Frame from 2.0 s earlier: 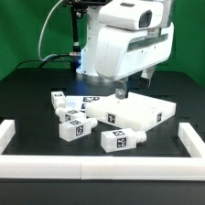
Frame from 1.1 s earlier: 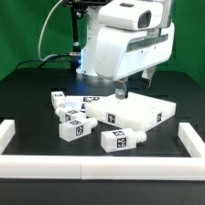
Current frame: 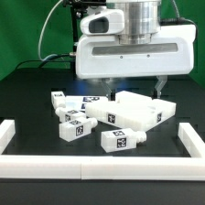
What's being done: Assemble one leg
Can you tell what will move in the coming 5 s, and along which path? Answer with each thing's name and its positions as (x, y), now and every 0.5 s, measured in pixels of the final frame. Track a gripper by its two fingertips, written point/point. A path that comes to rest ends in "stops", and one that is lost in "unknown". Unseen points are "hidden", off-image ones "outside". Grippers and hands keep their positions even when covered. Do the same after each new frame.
white table leg with tags: (122, 140) (122, 140) (122, 140) (122, 140) (120, 135) (103, 121) (74, 107) (45, 93) (33, 95) (23, 107) (29, 111)
robot gripper: (113, 101)/(154, 99) (128, 105)/(164, 110) (118, 121)/(148, 130) (111, 135)/(139, 147) (114, 131)/(130, 138) (97, 117)/(112, 122) (68, 104)/(84, 108) (38, 91)/(56, 94) (26, 93)/(43, 96) (16, 104)/(31, 108) (22, 108)/(37, 112)

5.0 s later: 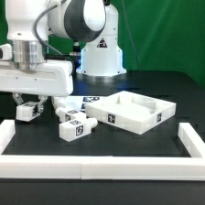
white square tabletop: (131, 111) (131, 111) (131, 111) (131, 111) (131, 111) (131, 111) (131, 111) (131, 111) (139, 111) (135, 99) (133, 98)
robot gripper: (22, 108)/(37, 112) (37, 103)/(60, 103) (52, 98)/(83, 94) (58, 97)/(90, 90) (87, 104)/(109, 99) (104, 111)/(126, 105) (113, 121)/(135, 112) (114, 122)/(131, 115) (119, 120)/(127, 116) (99, 102)/(105, 101) (94, 99)/(99, 99)

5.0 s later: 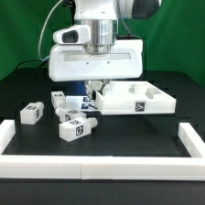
white square tabletop: (133, 98) (140, 102) (144, 104) (139, 116) (138, 120) (146, 137) (150, 143) stops
robot gripper: (94, 99)/(99, 99) (98, 102)/(105, 102) (102, 103)/(109, 103) (93, 117)/(101, 117) (91, 121)/(99, 121) (98, 138)/(106, 138) (101, 146)/(109, 146) (93, 139)/(114, 140) (84, 132)/(119, 133) (42, 108)/(83, 108) (45, 114)/(85, 115)

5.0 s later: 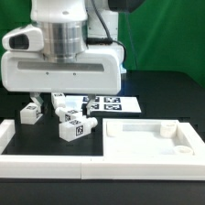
white table leg with tags: (77, 129) (77, 129) (77, 129) (77, 129) (77, 129) (77, 129) (77, 129) (83, 113) (87, 98) (99, 91) (116, 89)
robot gripper: (45, 114)/(85, 115) (54, 118)/(81, 131) (57, 113)/(78, 126) (63, 111)/(71, 125) (66, 116)/(72, 130) (70, 120)/(78, 134) (72, 125)/(80, 134) (78, 111)/(84, 117) (83, 97)/(88, 102) (92, 90)/(98, 95) (107, 87)/(117, 91)

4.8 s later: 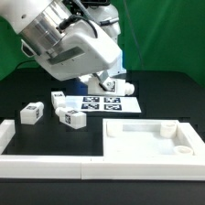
white table leg with tags: (110, 87) (126, 93) (138, 99) (168, 100) (168, 99) (166, 100) (170, 102) (176, 104) (182, 113) (186, 122) (188, 127)
robot gripper: (101, 85)/(109, 90) (116, 90)/(129, 93) (125, 94)/(142, 97) (153, 95)/(175, 95) (154, 94)/(179, 94) (152, 94)/(177, 94) (158, 96)/(183, 97) (164, 98)/(190, 99) (171, 106)/(196, 108) (175, 115)/(200, 117) (177, 121)/(202, 122)

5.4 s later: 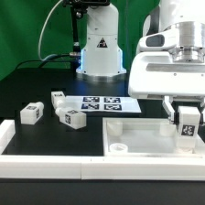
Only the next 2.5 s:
robot gripper: (176, 124)/(201, 126) (166, 122)/(203, 124) (165, 120)/(203, 123) (165, 119)/(203, 122) (168, 118)/(203, 121) (175, 118)/(201, 122)

